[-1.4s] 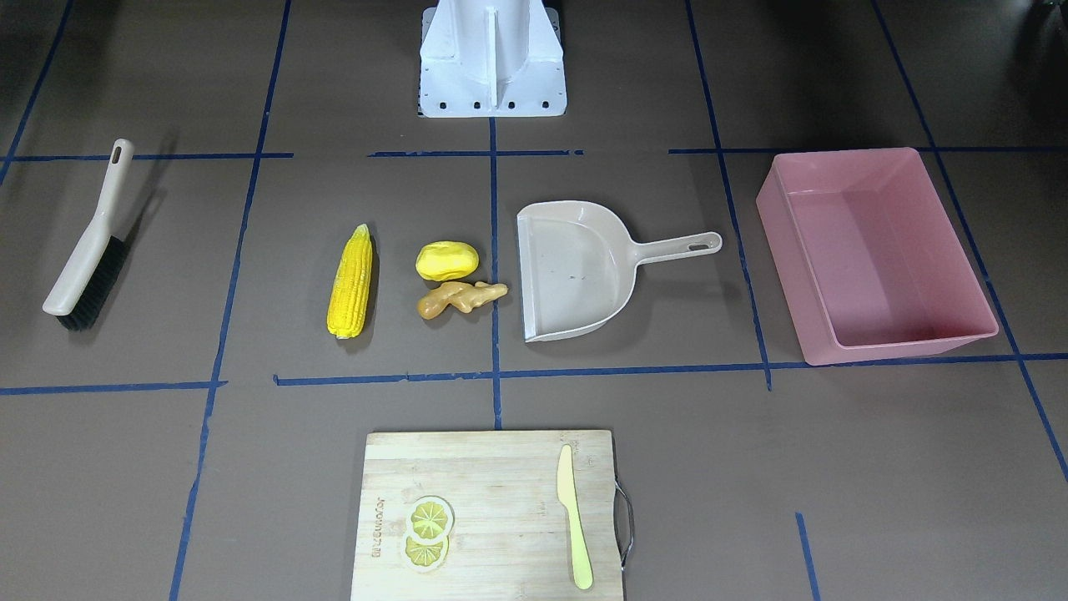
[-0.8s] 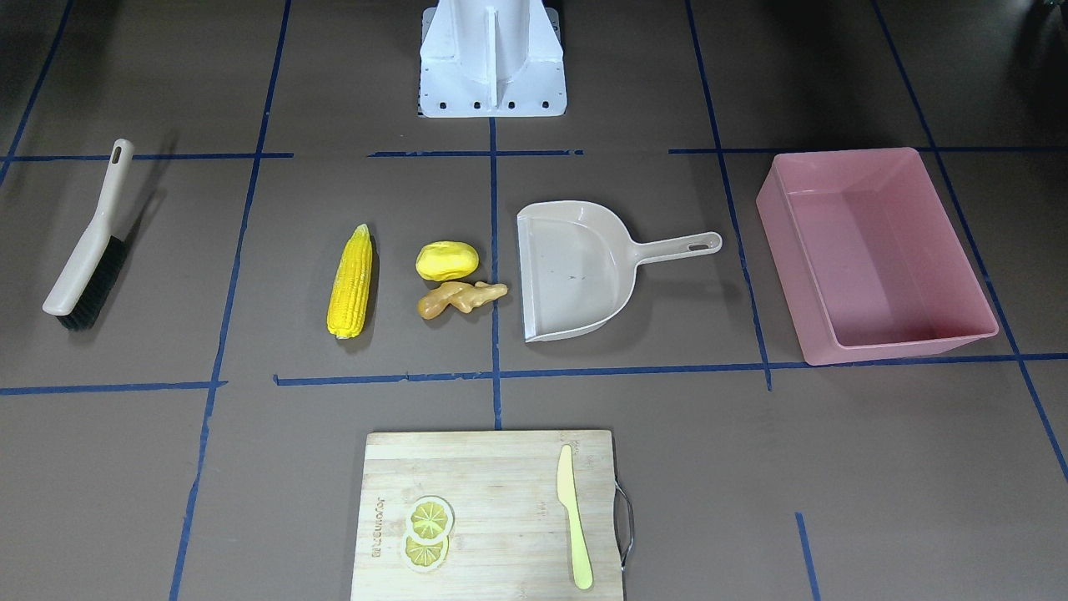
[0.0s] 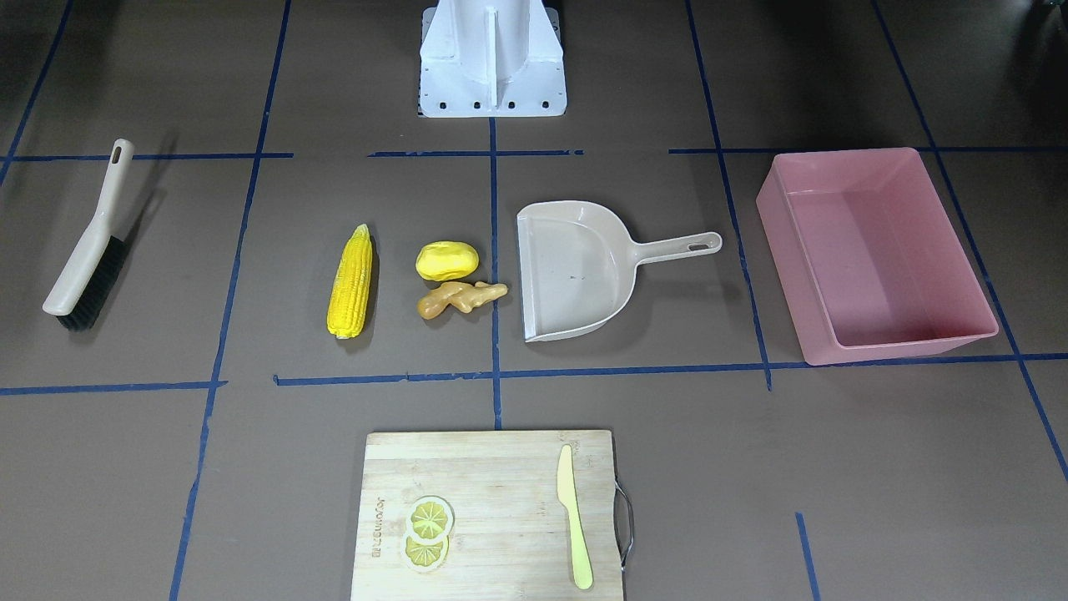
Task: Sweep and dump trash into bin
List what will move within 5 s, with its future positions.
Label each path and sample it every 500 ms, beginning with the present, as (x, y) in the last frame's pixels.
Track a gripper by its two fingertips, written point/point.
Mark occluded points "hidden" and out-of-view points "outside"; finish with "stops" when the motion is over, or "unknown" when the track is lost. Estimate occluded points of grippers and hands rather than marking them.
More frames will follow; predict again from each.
robot's left gripper: outside outside outside/(1056, 217) (1050, 251)/(978, 214) (990, 266)/(916, 225) (863, 235)/(801, 190) (766, 224)/(731, 170) (745, 256)/(719, 202) (726, 267)/(702, 213) stops
robot's right gripper: outside outside outside outside outside outside outside outside (79, 204)/(21, 198) (124, 198)/(69, 190) (152, 206)/(101, 197)

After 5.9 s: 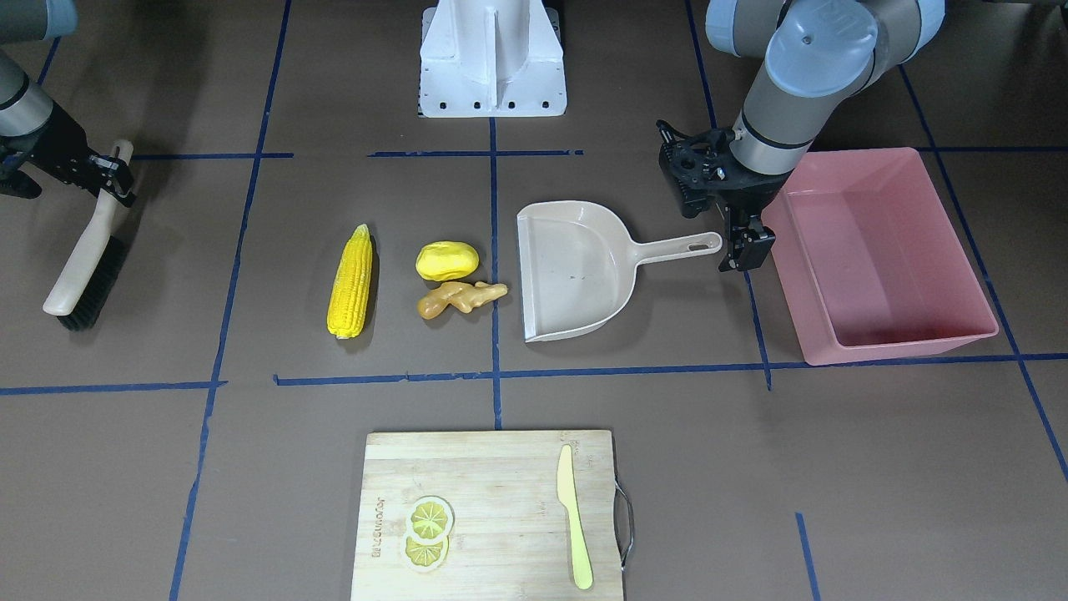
white brush with black bristles: (90, 250) (93, 248) (96, 245) (104, 246) (112, 248) (118, 250) (124, 252) (162, 250) (206, 247) (246, 247) (284, 250)
white dustpan: (586, 267) (586, 267) (586, 267) (586, 267) (587, 270) (591, 277) (595, 284) (596, 286) (597, 287) (590, 284) (578, 279)
robot's left gripper: (726, 268)/(702, 214) (724, 268)/(700, 214) (701, 258)/(683, 205) (693, 264)/(679, 211) (679, 276)/(667, 224) (672, 290)/(662, 239) (677, 285)/(670, 256) (682, 284)/(677, 265) (684, 280)/(679, 262) (668, 273)/(664, 255) (658, 268)/(653, 251)
robot's right gripper: (142, 204)/(115, 199) (138, 202)/(124, 200) (147, 198)/(133, 196) (153, 194)/(138, 192) (167, 199)/(152, 196) (171, 200)/(156, 198) (176, 202)/(161, 200) (190, 202)/(175, 201) (247, 197)/(231, 195) (275, 189)/(259, 187) (308, 194)/(292, 192)

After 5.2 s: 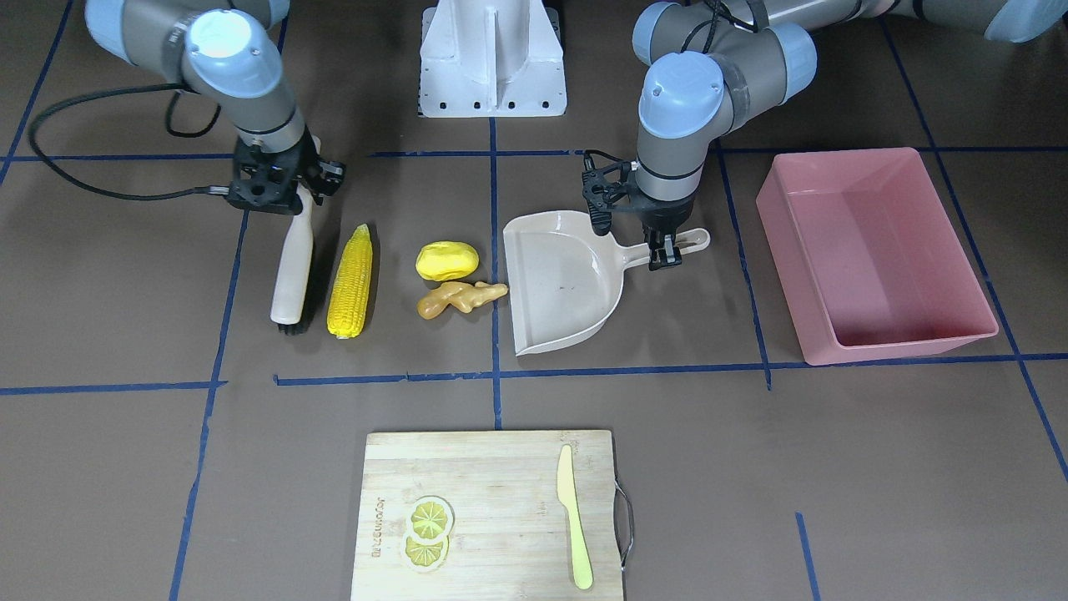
white brush with black bristles: (297, 250) (349, 259) (402, 257) (445, 252) (476, 245) (480, 243) (484, 241) (486, 239) (419, 231) (352, 223) (280, 216)
white dustpan: (574, 277) (570, 274) (567, 274) (565, 273) (563, 272) (556, 271) (549, 270) (542, 269) (537, 265) (533, 260) (554, 252)
yellow corn cob: (350, 285) (383, 282) (430, 279) (472, 274) (503, 267) (510, 264) (517, 261) (524, 259) (520, 254) (517, 249) (540, 243)
yellow potato: (447, 260) (447, 260) (477, 250) (508, 242) (535, 239) (541, 236) (548, 234) (554, 232) (549, 224) (543, 216) (562, 204)
ginger root: (459, 299) (459, 299) (486, 285) (520, 274) (553, 269) (556, 271) (559, 273) (562, 275) (562, 271) (561, 266) (586, 257)
robot's left gripper: (657, 268)/(652, 250) (652, 265)/(648, 248) (652, 265)/(648, 248) (650, 265)/(646, 248) (649, 266)/(645, 248) (646, 264)/(641, 247) (626, 260)/(622, 243) (626, 261)/(621, 244) (611, 249)/(605, 232) (596, 243)/(588, 226) (637, 226)/(626, 207)
robot's right gripper: (325, 199)/(309, 198) (373, 208)/(357, 207) (422, 208)/(406, 207) (458, 203)/(442, 203) (486, 193)/(470, 194) (500, 184)/(484, 185) (509, 181)/(493, 183) (496, 186)/(480, 187) (464, 182)/(446, 184) (409, 181)/(391, 182) (320, 153)/(299, 153)

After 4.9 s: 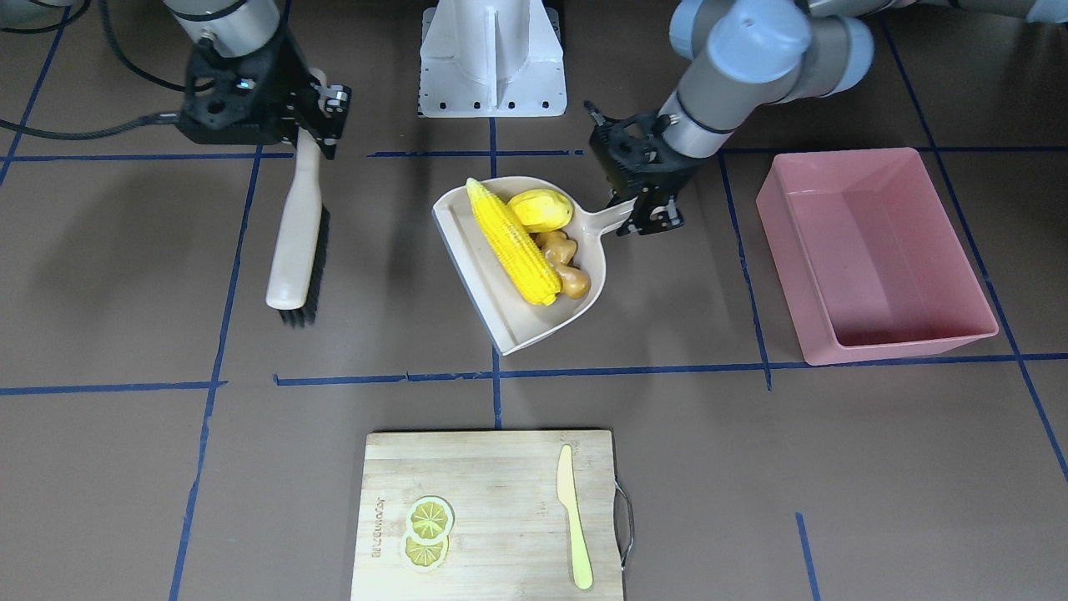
white brush with black bristles: (300, 217) (211, 213) (154, 216) (109, 217) (95, 212) (96, 210) (97, 207) (94, 207) (87, 206) (75, 211) (59, 232)
white dustpan: (529, 257) (639, 236) (783, 235) (920, 230) (1006, 207) (1023, 212) (1041, 216) (1030, 193) (1020, 172) (1015, 165) (1008, 170)
yellow corn cob: (514, 245) (627, 233) (778, 237) (919, 236) (998, 213) (1013, 219) (1029, 226) (931, 268) (868, 304) (869, 319) (869, 321)
yellow potato: (539, 210) (640, 183) (771, 181) (895, 178) (972, 160) (994, 172) (1016, 184) (907, 225) (831, 259) (823, 271) (824, 272)
ginger root: (561, 262) (674, 240) (816, 231) (950, 220) (1031, 199) (1047, 202) (1062, 205) (960, 205) (878, 212) (854, 220) (854, 220)
robot's left gripper: (622, 233)/(611, 215) (722, 199)/(707, 179) (850, 177)/(831, 157) (984, 159)/(960, 143) (1053, 136)/(1029, 122) outside outside outside outside outside outside
robot's right gripper: (337, 156)/(317, 156) (254, 154)/(233, 154) (197, 158)/(175, 158) (142, 162)/(119, 163) (131, 157)/(109, 157) (132, 152)/(111, 153) (131, 152)/(109, 152) (130, 151)/(108, 152) (126, 152)/(105, 153) (109, 153)/(88, 153) (100, 168)/(81, 169)

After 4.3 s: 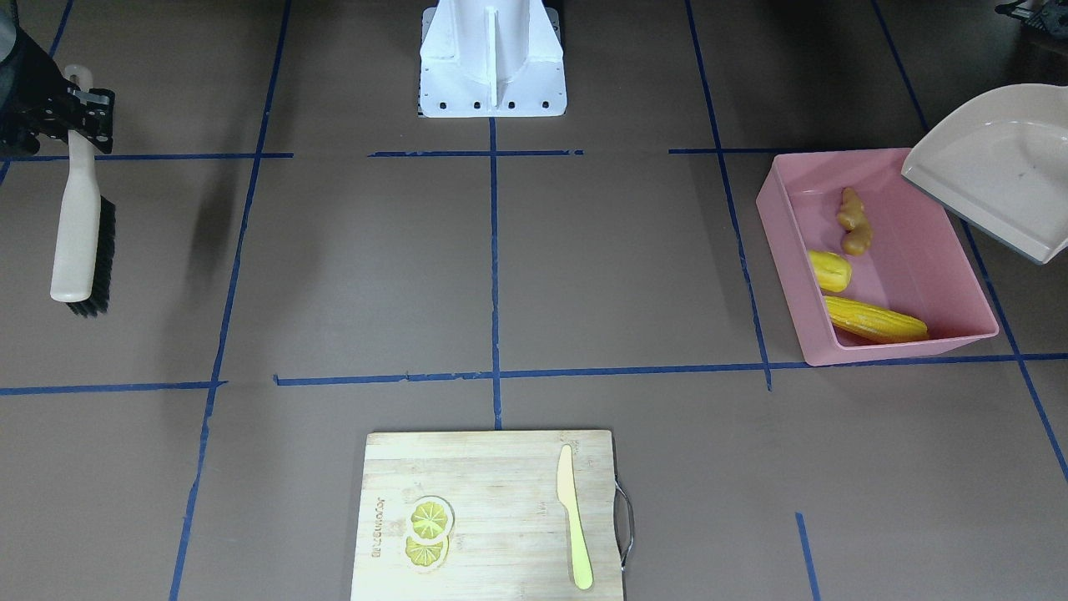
white brush with black bristles: (80, 204) (64, 225) (48, 246) (43, 256) (49, 254) (55, 252) (58, 253) stops
white dustpan: (1018, 164) (1011, 168) (1003, 173) (986, 172) (957, 165) (929, 159) (861, 176) (793, 194) (731, 210) (678, 225) (625, 240)
robot's left gripper: outside outside outside outside outside (1039, 89)/(1016, 76) (1016, 102)/(992, 88) (963, 146)/(941, 130) (815, 187)/(805, 168) (723, 234)/(718, 216) (685, 245)/(681, 226)
robot's right gripper: (117, 151)/(96, 151) (100, 159)/(81, 160) (94, 194)/(77, 195) (76, 206)/(61, 207) (81, 201)/(65, 202) (91, 202)/(75, 203) (99, 202)/(74, 203) (105, 200)/(49, 204) (63, 216)/(5, 222) (55, 222)/outside (54, 224)/outside

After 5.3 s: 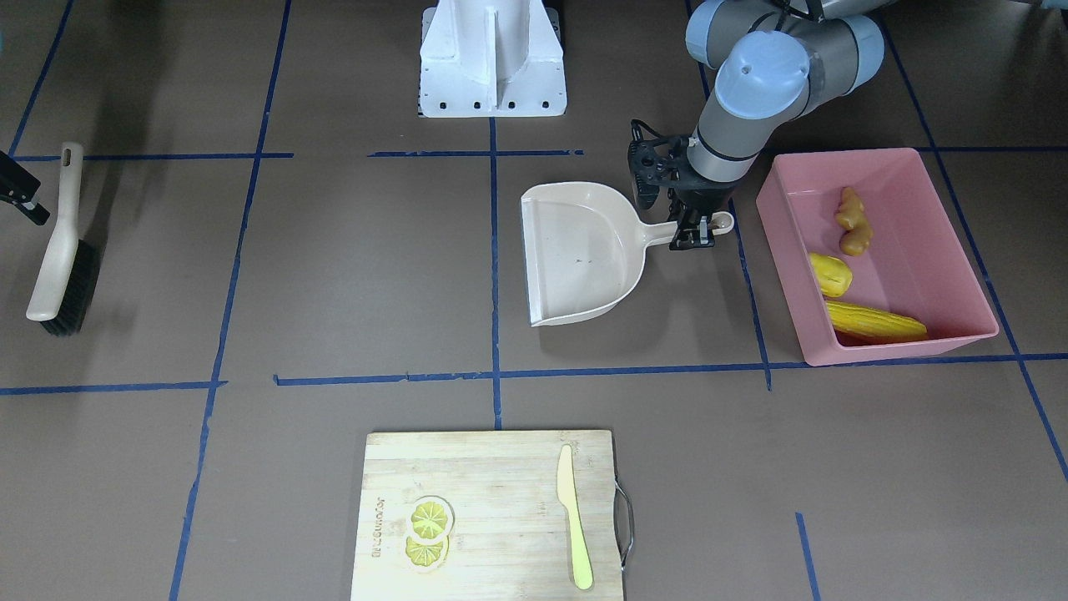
robot's left gripper: (677, 248)/(673, 230) (664, 247)/(661, 229) (660, 252)/(656, 226) (661, 264)/(654, 215) (658, 257)/(647, 208) (679, 236)/(647, 189) (789, 213)/(725, 179) (894, 218)/(818, 191) (1034, 220)/(947, 209) outside/(1058, 239) outside
robot's right gripper: (55, 224)/outside (56, 225)/outside (58, 227)/(1, 234) (60, 230)/(5, 236) (60, 231)/(5, 236) (60, 231)/(4, 236) (58, 231)/(2, 236) (58, 233)/(2, 239) (63, 238)/(6, 245) (58, 244)/(0, 250) (26, 247)/outside

